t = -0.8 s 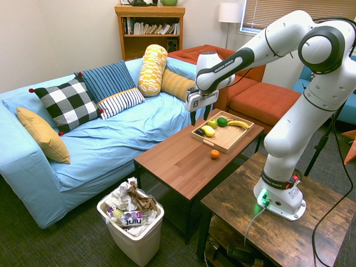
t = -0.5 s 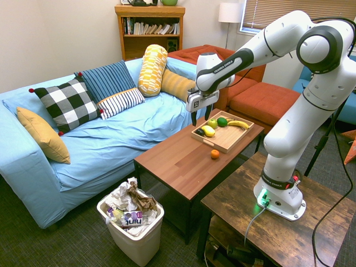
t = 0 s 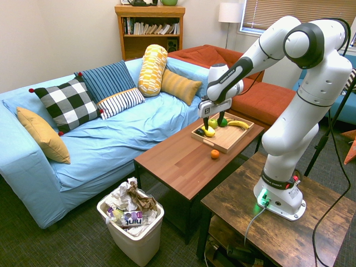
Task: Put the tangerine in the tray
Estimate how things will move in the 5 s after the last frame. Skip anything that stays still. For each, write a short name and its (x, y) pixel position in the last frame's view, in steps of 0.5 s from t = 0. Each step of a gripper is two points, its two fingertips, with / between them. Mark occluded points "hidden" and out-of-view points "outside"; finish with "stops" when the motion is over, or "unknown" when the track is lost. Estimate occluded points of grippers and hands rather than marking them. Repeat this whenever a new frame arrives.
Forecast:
orange tangerine: (215, 154) (215, 154) (215, 154) (215, 154) (215, 154) (215, 154) (216, 134) (223, 131) (230, 130) (228, 132) (228, 133)
robot gripper: (207, 130)/(219, 125) (214, 144)/(226, 139) (211, 150)/(224, 145) (209, 157)/(221, 152) (208, 158)/(220, 153) (211, 156)/(219, 152) (212, 136)/(219, 132) (219, 132)/(226, 130) (227, 131)/(234, 130) (225, 134)/(232, 132) (224, 135)/(233, 133)

